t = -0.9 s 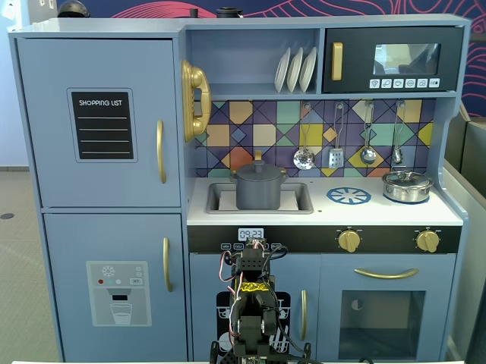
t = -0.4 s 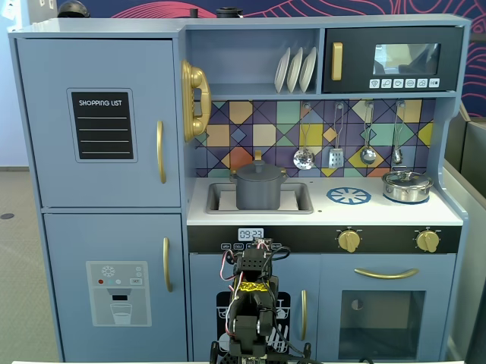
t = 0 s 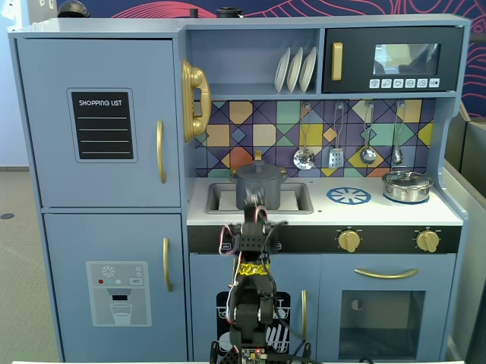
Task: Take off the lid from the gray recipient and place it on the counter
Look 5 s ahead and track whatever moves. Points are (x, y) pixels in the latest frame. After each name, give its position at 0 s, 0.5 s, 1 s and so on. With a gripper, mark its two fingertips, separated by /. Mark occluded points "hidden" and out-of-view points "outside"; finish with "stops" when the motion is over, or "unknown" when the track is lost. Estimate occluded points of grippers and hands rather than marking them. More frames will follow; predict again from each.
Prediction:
gray pot lid: (259, 171) (259, 171) (259, 171) (259, 171) (259, 171) (259, 171) (259, 165) (281, 161) (324, 172) (342, 194) (343, 204)
black robot gripper: (253, 218)/(258, 218) (244, 174)/(253, 174) (250, 169)/(268, 169) (253, 168)/(273, 168) (251, 167)/(270, 167) (254, 166)/(264, 166) (254, 160)/(264, 160) (276, 156)/(285, 156) (319, 165)/(328, 167) (338, 186)/(346, 188) (339, 197)/(348, 198)

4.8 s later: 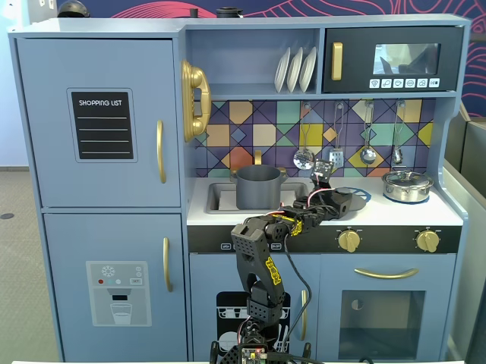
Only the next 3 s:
black robot gripper: (339, 195)/(348, 196) (339, 199)/(348, 201) (324, 197)/(334, 199) (305, 193)/(317, 195) (286, 190)/(299, 192) (254, 249)/(260, 249) (255, 263)/(260, 263)

